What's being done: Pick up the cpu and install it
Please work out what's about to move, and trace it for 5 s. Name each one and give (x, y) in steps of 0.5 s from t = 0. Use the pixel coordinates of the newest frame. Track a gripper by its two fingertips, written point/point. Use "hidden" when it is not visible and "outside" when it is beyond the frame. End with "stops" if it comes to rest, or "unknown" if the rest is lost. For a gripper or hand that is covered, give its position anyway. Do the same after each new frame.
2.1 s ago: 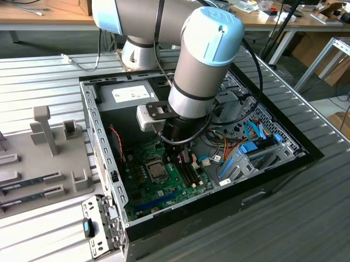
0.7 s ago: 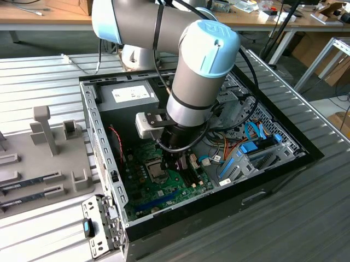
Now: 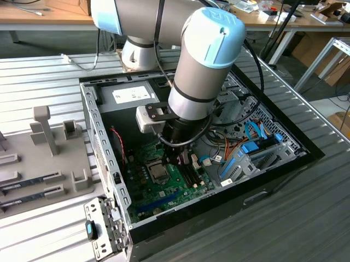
metal CPU socket lever: (165, 160) (165, 159) (164, 156) (163, 153) (163, 152) (163, 152) (163, 152) (163, 153) (164, 154) stops
gripper: (167, 164)/(167, 164) (168, 161)/(168, 161) (167, 158)/(167, 158) (165, 153)/(165, 153) (164, 153)/(164, 153) (163, 152)/(163, 153) (165, 152)/(165, 152) (168, 151)/(168, 151) (169, 153)/(169, 154) (170, 155)/(170, 155) (170, 157)/(170, 157)

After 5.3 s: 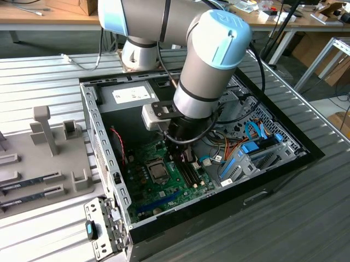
metal CPU socket lever: (165, 157) (166, 159) (166, 160) (167, 162) (167, 163) (167, 165) (167, 166) stops
gripper: (170, 159)/(170, 159) (170, 160)/(170, 161) (172, 164)/(172, 165) (173, 168)/(173, 168) (172, 170)/(172, 170) (172, 170)/(172, 171) (172, 172)/(172, 172) (178, 173)/(178, 173) stops

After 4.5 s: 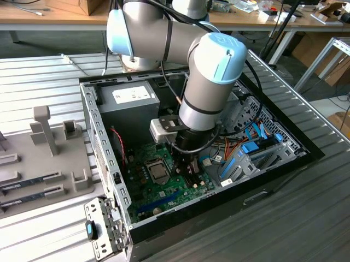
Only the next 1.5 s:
gripper: (177, 172)/(177, 173) (178, 171)/(178, 171) (179, 168)/(179, 168) (181, 163)/(181, 164)

